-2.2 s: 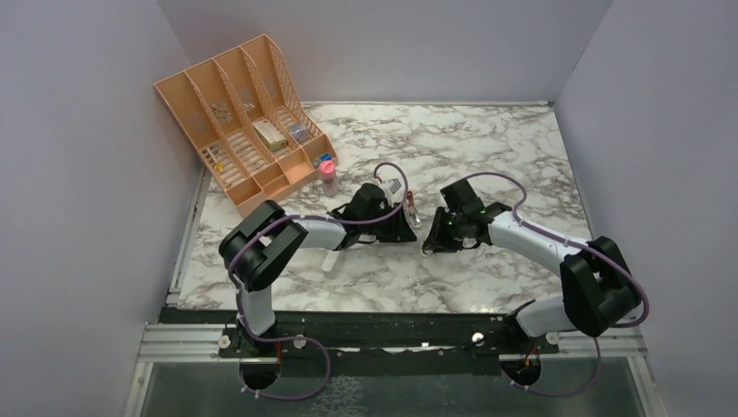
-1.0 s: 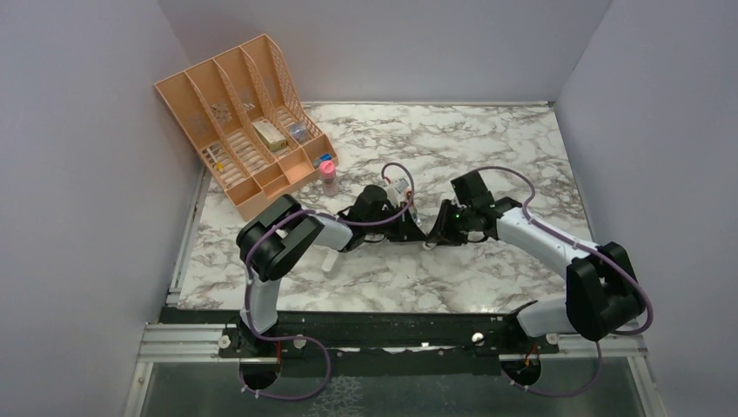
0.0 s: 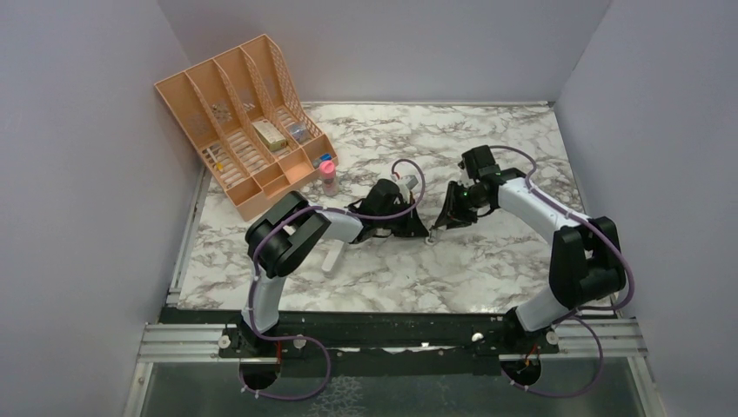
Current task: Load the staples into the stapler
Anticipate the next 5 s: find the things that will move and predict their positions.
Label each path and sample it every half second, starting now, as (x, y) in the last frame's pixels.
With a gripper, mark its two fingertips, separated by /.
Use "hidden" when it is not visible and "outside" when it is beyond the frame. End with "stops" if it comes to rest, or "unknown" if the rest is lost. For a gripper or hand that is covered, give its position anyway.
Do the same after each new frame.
robot's left gripper: (427, 234)/(427, 234) (427, 236)/(427, 236) (426, 237)/(427, 237) (413, 228)/(422, 229) (378, 180)/(403, 186) (357, 188)/(389, 192) (347, 195)/(380, 198) (343, 198)/(376, 200) (343, 199)/(375, 200) (342, 201)/(375, 202) (322, 237)/(354, 236)
robot's right gripper: (438, 224)/(444, 226) (435, 210)/(443, 212) (433, 205)/(449, 209) (438, 213)/(456, 218) (427, 234)/(446, 238) (427, 240)/(439, 243) (429, 235)/(437, 235) (430, 232)/(437, 231) (429, 217)/(436, 217) (427, 206)/(439, 206) (428, 194)/(442, 195)

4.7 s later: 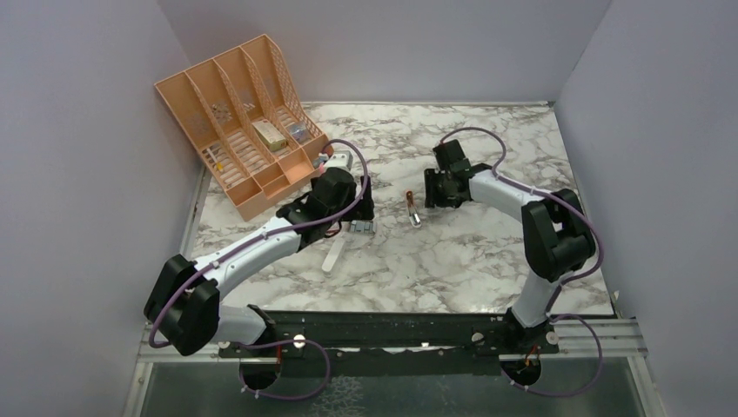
white stapler: (334, 253) hidden (382, 240) (391, 239) (400, 236) (398, 231) (396, 226) stops
robot's left gripper: (340, 204)/(372, 204) (319, 251)/(350, 250) (349, 252)/(358, 253) (394, 246)/(401, 248) (395, 232)/(403, 232) (388, 223)/(403, 223) (379, 218)/(398, 217) (352, 236)/(370, 233) (363, 235)/(378, 231) (379, 237)/(387, 235) (384, 241)/(389, 240)
robot's right gripper: (427, 204)/(440, 204) (428, 200)/(442, 200) (434, 204)/(447, 205) (440, 215)/(454, 217) (441, 216)/(454, 219) (438, 218)/(451, 221) (418, 225)/(435, 228) (388, 234)/(407, 234) (392, 233)/(401, 233) stops

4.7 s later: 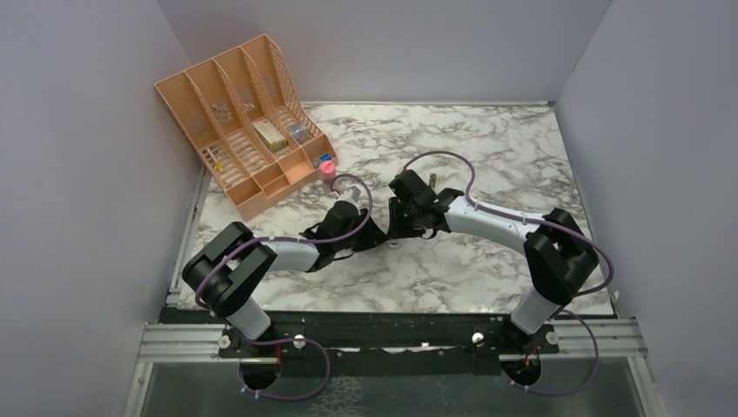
robot's left gripper: (382, 238)/(388, 237) (389, 242)/(391, 241) (389, 244)/(391, 244) (388, 243)/(390, 243) (386, 243)/(389, 243) (382, 244)/(388, 242) (365, 242)/(370, 241) (344, 215)/(355, 213) (340, 214)/(352, 212) (340, 211)/(352, 209) (339, 209)/(350, 206)
robot's right gripper: (390, 236)/(399, 236) (390, 235)/(398, 235) (387, 210)/(395, 210) (379, 194)/(388, 194) (375, 194)/(389, 194) (376, 192)/(394, 192) (385, 187)/(402, 187) (408, 244)/(415, 244) (399, 251)/(403, 252) (398, 252)/(401, 253) (394, 248)/(397, 249)

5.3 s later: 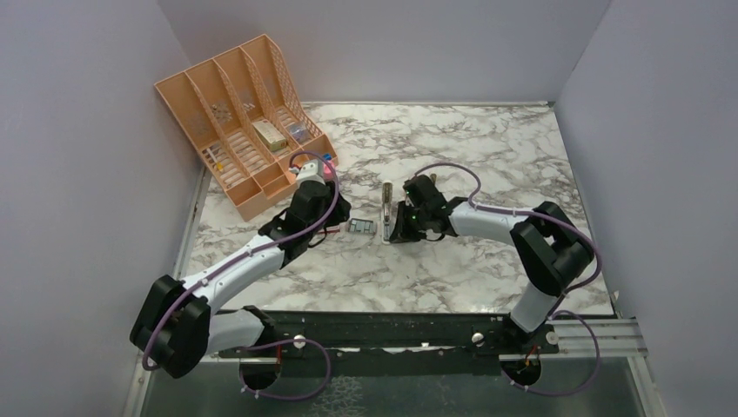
robot's left gripper: (337, 207)/(349, 204) (330, 204)/(344, 200) (296, 179)/(323, 173) (277, 187)/(310, 179) stops
robot's right gripper: (391, 239)/(394, 239) (397, 232)/(403, 232) (362, 212)/(373, 210) (354, 222)/(365, 221) (353, 226)/(363, 224) (356, 227)/(361, 225) (358, 225)/(363, 224) (369, 239)/(373, 238) (374, 269)/(379, 268) stops

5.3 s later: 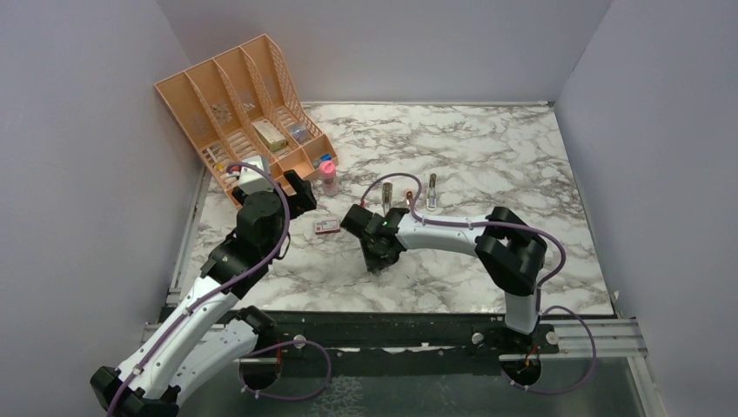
robot's right gripper: (372, 269)/(379, 267) (374, 267)/(379, 266) (377, 256)/(381, 255) (386, 231)/(389, 230) (384, 218)/(387, 218) stops

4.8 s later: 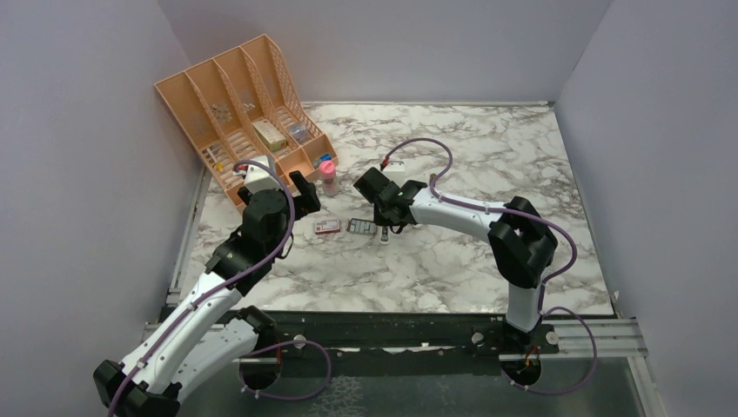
robot's left gripper: (279, 193)/(312, 184) (279, 193)/(312, 184) (279, 193)/(312, 184) (279, 193)/(312, 184) (279, 193)/(312, 184) (279, 193)/(312, 184) (283, 202)/(317, 193) (285, 206)/(318, 196) stops
robot's right gripper: (383, 219)/(386, 219) (383, 220)/(387, 220) (383, 221)/(387, 221) (384, 224)/(387, 225) (382, 225)/(388, 225) (378, 221)/(386, 221) (368, 207)/(377, 206) (362, 213)/(366, 212) (362, 208)/(365, 207) (370, 217)/(373, 216) (373, 228)/(376, 227)

